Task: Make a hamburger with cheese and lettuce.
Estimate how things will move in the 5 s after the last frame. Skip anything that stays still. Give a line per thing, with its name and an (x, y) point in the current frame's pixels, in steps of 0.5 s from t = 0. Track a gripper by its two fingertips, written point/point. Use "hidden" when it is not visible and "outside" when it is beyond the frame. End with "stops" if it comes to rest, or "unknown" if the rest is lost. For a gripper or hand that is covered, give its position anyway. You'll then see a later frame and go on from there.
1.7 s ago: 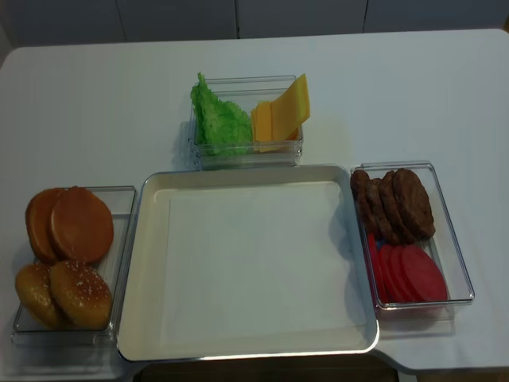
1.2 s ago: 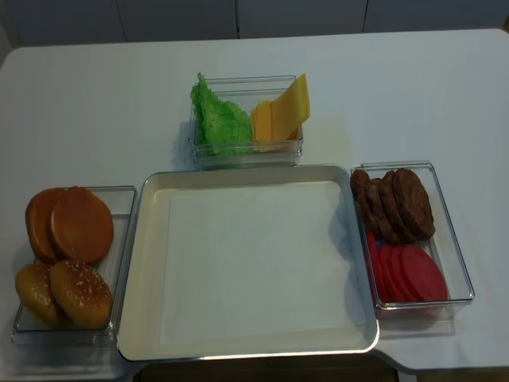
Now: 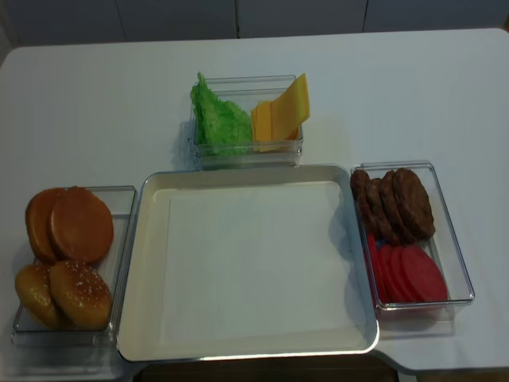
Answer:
black robot gripper: outside outside outside outside (2, 275)/(23, 251) (4, 200)/(31, 197) (4, 210)/(31, 212) (5, 218)/(32, 222) (6, 221)/(35, 224) (6, 224)/(38, 225) (6, 227)/(42, 227)

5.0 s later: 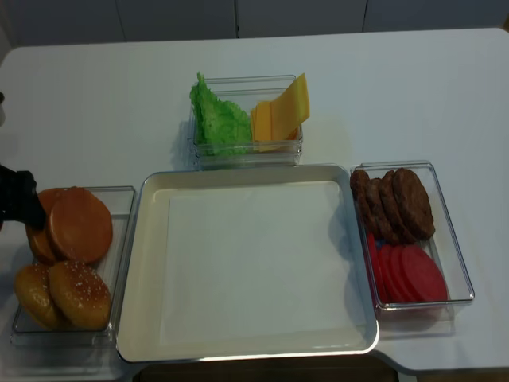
plain bottom bun: (52, 226) (52, 226) (51, 226) (49, 226) (46, 226) (44, 226) (43, 227) (42, 227) (41, 225) stops
plain bottom bun: (80, 226) (86, 228) (90, 229) (88, 228) (86, 228) (84, 228) (84, 228) (84, 228) (82, 227) stops
clear plastic bun container: (76, 265) (76, 265) (75, 265) (73, 265) (71, 265) (70, 265) (70, 265) (70, 265) (69, 264) stops
sesame top bun: (80, 294) (80, 294) (80, 294) (78, 293) (77, 293) (76, 292) (76, 292) (76, 292) (74, 291) stops
black robot gripper: (6, 228)/(42, 227) (14, 230)/(49, 226) (19, 229)/(52, 224) (20, 223)/(47, 219) (21, 217)/(43, 213) (21, 213)/(40, 210) (21, 214)/(39, 211) (20, 215)/(38, 212) stops

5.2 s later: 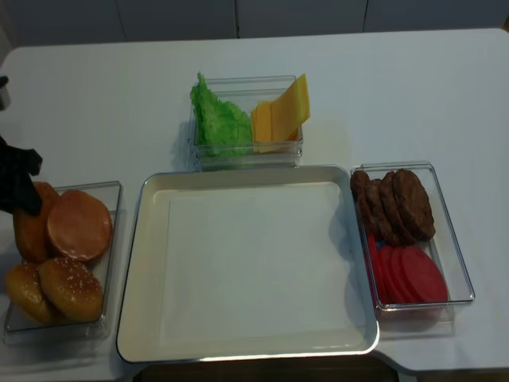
plain bottom bun: (38, 223) (28, 205) (21, 185) (96, 188) (170, 191) (244, 194) (248, 199) (249, 202) (251, 204) (253, 208) (255, 211)
plain bottom bun: (79, 226) (79, 224) (77, 238) stops
black robot gripper: (17, 213)/(37, 212) (5, 196)/(26, 194) (0, 180)/(17, 176) (80, 189)/(92, 182) (160, 199)/(167, 188) (239, 208)/(243, 194) (244, 214)/(247, 199) (245, 217)/(248, 202) (247, 220)/(251, 205) (250, 223)/(253, 208) (252, 226)/(255, 211)

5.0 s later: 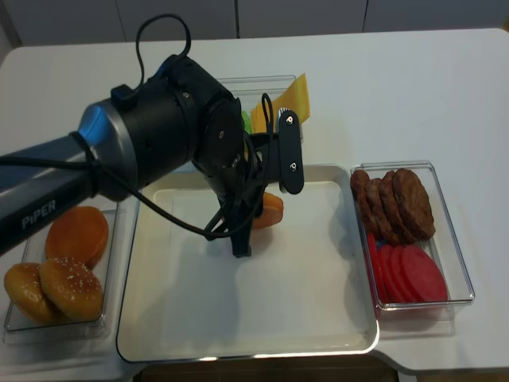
plain bottom bun: (255, 211) (254, 218) (254, 226) (253, 244) stops
black robot gripper: (252, 226)/(255, 212) (251, 239)/(257, 224) (250, 251)/(259, 236) (250, 276)/(264, 253) (252, 260)/(267, 255) (253, 244)/(269, 224) (205, 186)/(217, 162) (136, 183)/(148, 160) (38, 253)/(72, 234) (1, 311)/(14, 298) outside

